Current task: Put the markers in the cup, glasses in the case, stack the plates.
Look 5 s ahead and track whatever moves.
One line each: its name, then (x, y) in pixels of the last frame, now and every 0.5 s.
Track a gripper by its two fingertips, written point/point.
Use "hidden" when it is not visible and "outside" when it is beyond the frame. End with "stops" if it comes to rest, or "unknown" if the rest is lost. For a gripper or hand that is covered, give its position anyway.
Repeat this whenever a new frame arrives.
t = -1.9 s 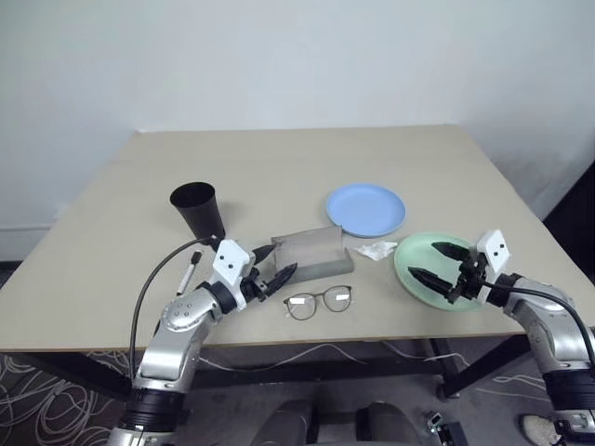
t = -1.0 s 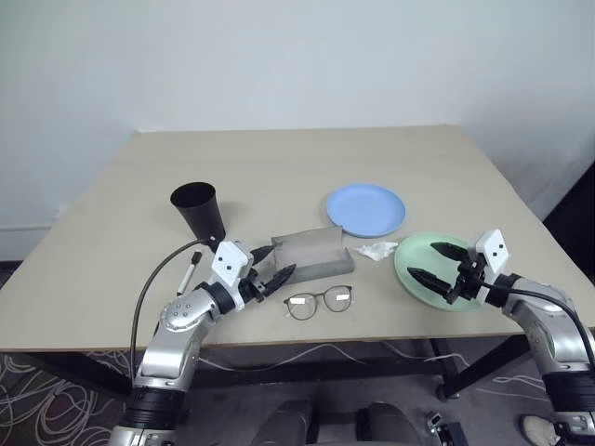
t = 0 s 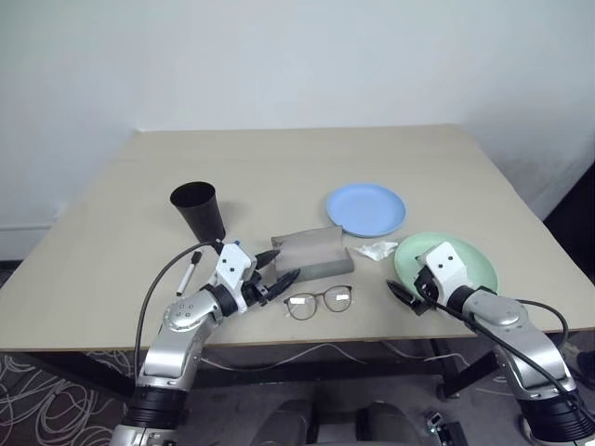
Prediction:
green plate: (445, 271) (447, 269) (453, 270) (453, 263) (426, 229) (400, 194) (377, 198) (358, 210) stops
left gripper: (280, 250)/(300, 269) (282, 249)/(302, 269) (281, 250)/(301, 268) (282, 248)/(303, 267) (286, 245)/(306, 264) (290, 243)/(310, 262) (289, 243)/(309, 261) (287, 243)/(308, 261) (287, 242)/(308, 260) stops
right gripper: (386, 281)/(417, 259) (395, 287)/(418, 270) (407, 283)/(418, 274) (412, 278)/(418, 271) (393, 250)/(398, 243) (375, 222)/(379, 216) (358, 218)/(363, 205) (348, 216)/(356, 196) (360, 242)/(365, 222) (363, 252)/(369, 234) (368, 242)/(374, 238)

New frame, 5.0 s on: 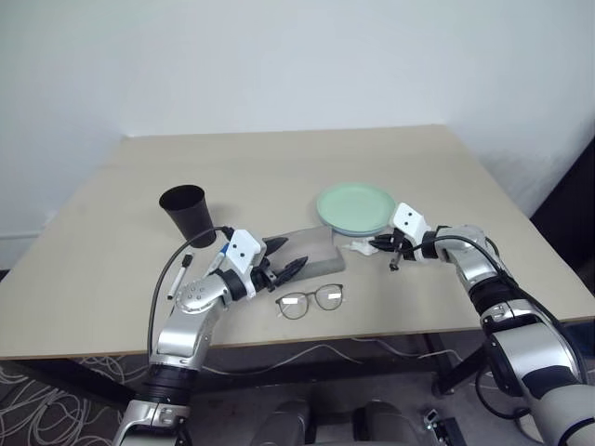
crumpled white tissue: (364, 246) (354, 214) (362, 222) stops
dark-framed glasses: (311, 300) (311, 300) (311, 300) (311, 300) (311, 300) (311, 300) (312, 300) (313, 299) (314, 298) (310, 279) (307, 241)
left gripper: (289, 238)/(309, 256) (289, 238)/(309, 256) (287, 239)/(308, 257) (291, 240)/(309, 260) (310, 257)/(319, 283) (314, 273)/(316, 299) (315, 280)/(315, 300) (315, 285)/(315, 297) (316, 290)/(315, 294) (312, 270)/(311, 274) (308, 233)/(308, 236)
right gripper: (368, 242)/(374, 238) (360, 205)/(366, 200) (361, 210)/(367, 200) (368, 229)/(376, 210) (368, 272)/(374, 251) (362, 283)/(369, 262) (359, 284)/(367, 263) (358, 284)/(366, 263) (356, 284)/(364, 264) (363, 287)/(370, 265) (362, 284)/(370, 264)

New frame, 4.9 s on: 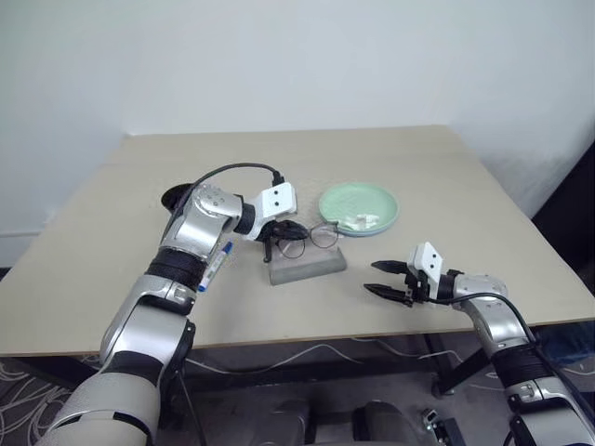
dark-framed glasses: (307, 240) (306, 244) (310, 256) (311, 259) (311, 260) (311, 260) hidden hidden hidden hidden hidden
gray glasses case: (306, 256) (306, 256) (306, 256) (308, 256) (310, 256) (310, 258) (311, 265) stops
left gripper: (309, 231)/(308, 235) (308, 238)/(307, 242) (312, 250)/(311, 254) (313, 236)/(315, 250) (308, 217)/(311, 231) (301, 219)/(301, 223) (305, 248)/(305, 251) (289, 243)/(290, 246) (249, 234)/(260, 240) (220, 239)/(240, 248) (220, 237)/(238, 245)
right gripper: (363, 284)/(370, 264) (362, 283)/(369, 263) (361, 283)/(368, 263) (360, 284)/(368, 264) (358, 283)/(365, 262) (355, 275)/(363, 253) (353, 271)/(361, 249) (348, 272)/(355, 249) (342, 275)/(349, 251) (339, 279)/(346, 255) (339, 282)/(347, 259)

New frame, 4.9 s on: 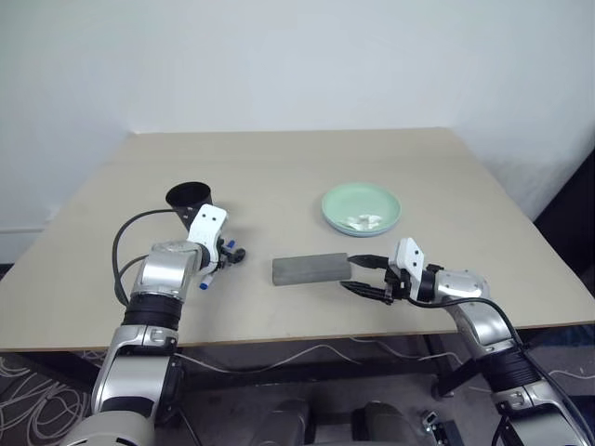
blue-capped marker: (218, 265) (222, 221) (225, 177) (192, 156) hidden hidden hidden (180, 221) (180, 221) hidden hidden
black-capped marker: hidden hidden (186, 272) (186, 272) (186, 272) (182, 273) (177, 275) (177, 273) (176, 277) (198, 220) (199, 171)
left gripper: (219, 246)/(238, 255) (224, 202)/(237, 208) (229, 158)/(235, 161) (189, 126)/(198, 128) (207, 130)/(229, 138) (207, 174)/(233, 184) (183, 240)/(207, 245) (171, 252)/(187, 254) (181, 259)/(188, 263) (207, 200)/(212, 203) (202, 145)/(208, 146)

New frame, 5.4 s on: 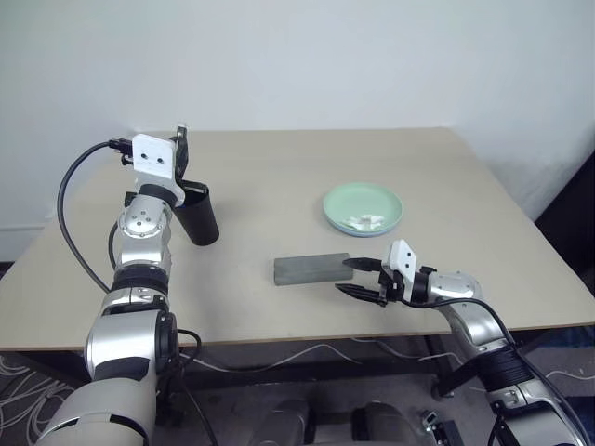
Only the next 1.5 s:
left gripper: (178, 127)/(185, 128) (176, 138)/(209, 148) (221, 177)/(245, 189) (225, 244)/(244, 258)
right gripper: (335, 285)/(342, 262) (336, 285)/(343, 262) (349, 279)/(357, 257) (401, 267)/(410, 247)

